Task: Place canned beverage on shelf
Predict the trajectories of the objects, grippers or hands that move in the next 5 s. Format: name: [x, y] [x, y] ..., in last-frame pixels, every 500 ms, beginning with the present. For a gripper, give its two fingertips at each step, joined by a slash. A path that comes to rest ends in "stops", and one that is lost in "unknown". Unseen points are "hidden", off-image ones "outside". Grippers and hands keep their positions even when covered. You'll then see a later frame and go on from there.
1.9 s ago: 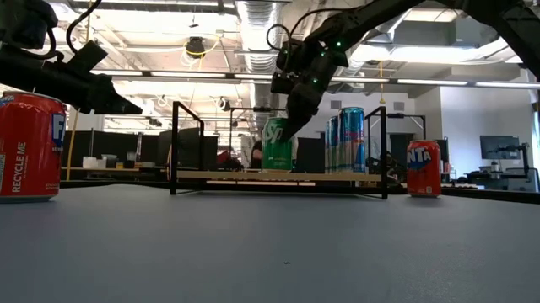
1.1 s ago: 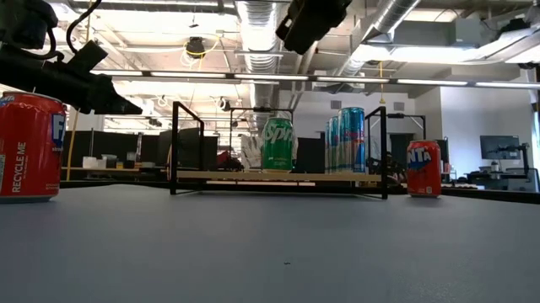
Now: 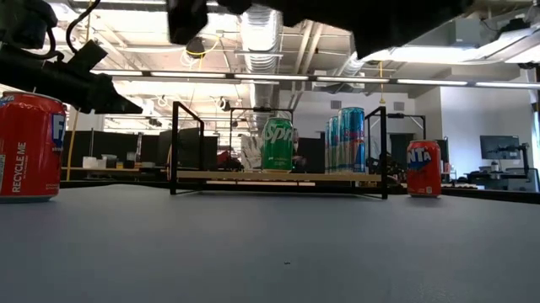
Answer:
robot's left gripper: [142, 110]/[142, 110] [147, 100]/[147, 100] [145, 59]/[145, 59] outside outside outside outside outside outside outside outside
robot's right gripper: outside outside outside outside outside outside [73, 8]/[73, 8] [78, 17]/[78, 17] [81, 26]/[81, 26] stops

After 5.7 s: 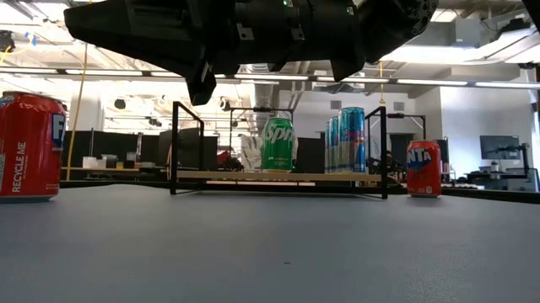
orange Fanta can: [27, 147] [27, 147] [27, 147] [27, 147] [27, 147] [27, 147] [27, 147] [28, 147] [36, 147] hidden [128, 176]
green Sprite can: hidden hidden hidden [1, 131] [3, 131] [3, 131] [3, 131] [5, 132] [18, 133] [70, 135] [94, 136]
robot's left gripper: outside outside outside [30, 70]/outside outside outside outside outside outside [31, 160]/[31, 160] [64, 156]/[64, 156]
robot's right gripper: [79, 22]/[79, 22] [80, 24]/[80, 24] [83, 39]/[83, 39] [94, 62]/[95, 63] [90, 22]/[106, 51] outside/[98, 25] outside/[43, 67] outside/[40, 78] outside/[48, 76] outside/[127, 14] outside/[132, 36]

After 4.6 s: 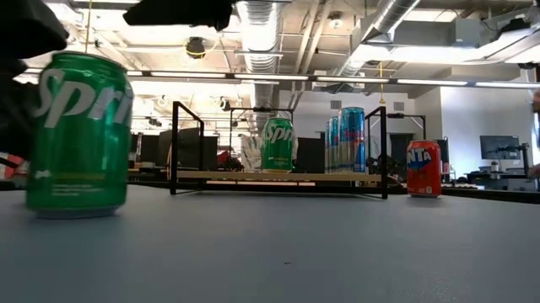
orange Fanta can: hidden [128, 176] [128, 176] [128, 176] [134, 176] [140, 177] [145, 177] [143, 177] [139, 176] stops
green Sprite can: [80, 136] [98, 136] stops
robot's left gripper: [48, 156]/[48, 156] [62, 156]/[62, 156] [57, 136]/[57, 136] [121, 98]/[121, 98] [127, 131]/[128, 124] [129, 158]/[137, 155] [125, 183]/[133, 184] [119, 185]/[125, 183] [136, 162]/[140, 155] [132, 130]/[134, 115] [138, 144]/[139, 122]
robot's right gripper: outside/[131, 19] [118, 2]/[133, 39] outside/[128, 33] outside/[115, 23] outside/[118, 29] outside/[120, 29] outside/[123, 35] outside/[123, 35] outside/[125, 37] [114, 5]/[128, 41] [114, 3]/[129, 41]

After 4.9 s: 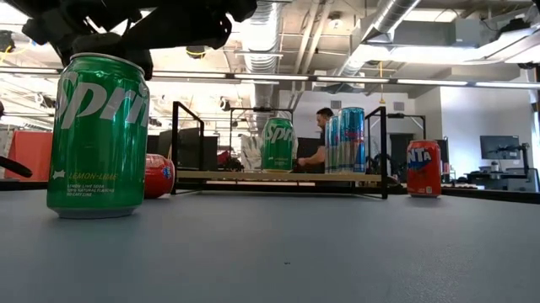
orange Fanta can: [136, 176] [136, 176] [135, 175] [146, 150] [161, 114] [157, 146] [170, 163] [180, 177] [181, 177] stops
robot's left gripper: [137, 140]/[138, 119] [133, 161]/[137, 144] [114, 203]/[117, 204] [145, 169]/[148, 165] [169, 127]/[175, 117] [164, 157]/[166, 161] [157, 175]/[159, 182] [149, 185]/[149, 196] [147, 178]/[146, 191] [169, 125]/[166, 124] [207, 157]/[206, 162]
robot's right gripper: [114, 2]/[128, 41] [115, 4]/[129, 42] [117, 8]/[131, 45] [124, 17]/[136, 52] [125, 7]/[135, 47] outside/[129, 39] [114, 0]/[129, 40] [117, 11]/[133, 46] outside/[173, 28] outside/[196, 3] outside

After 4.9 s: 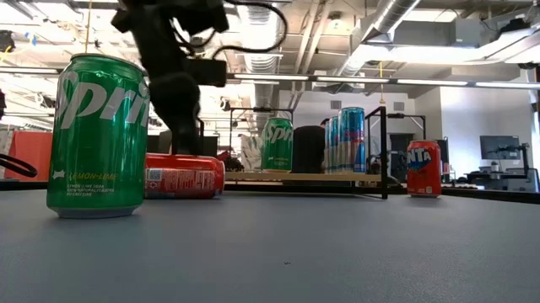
orange Fanta can: [182, 177] [187, 177] [178, 174] [179, 123] [175, 102] [155, 142] [150, 158] [152, 158] [180, 172] [191, 178] [192, 178]
robot's left gripper: [200, 151]/[199, 153] [213, 182]/[210, 194] [198, 193]/[186, 202] [227, 128]/[220, 122] [206, 70]/[205, 47] [178, 121]/[181, 107] [172, 138]/[176, 127] [172, 137]/[176, 126] [168, 136]/[173, 126] [187, 103]/[182, 104] [202, 141]/[191, 154]

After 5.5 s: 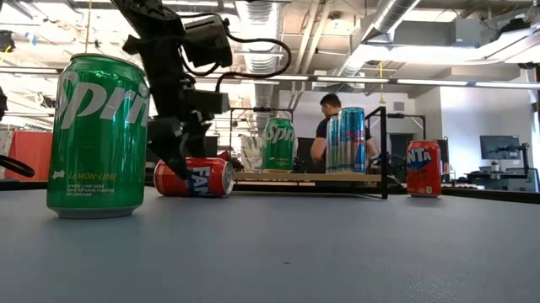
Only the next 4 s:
orange Fanta can: [193, 178] [187, 170] [181, 163] [175, 135] [165, 43] [147, 35] [145, 41] stops
robot's left gripper: [198, 166]/[181, 179] [194, 156]/[173, 163] [172, 194]/[146, 200] [181, 162]/[163, 163] [186, 71]/[161, 50] [172, 59]/[144, 40] [171, 63]/[144, 49] stops
robot's right gripper: outside outside/[242, 9] outside/[242, 8] outside/[241, 7] outside outside outside outside/[184, 14] outside/[169, 21]

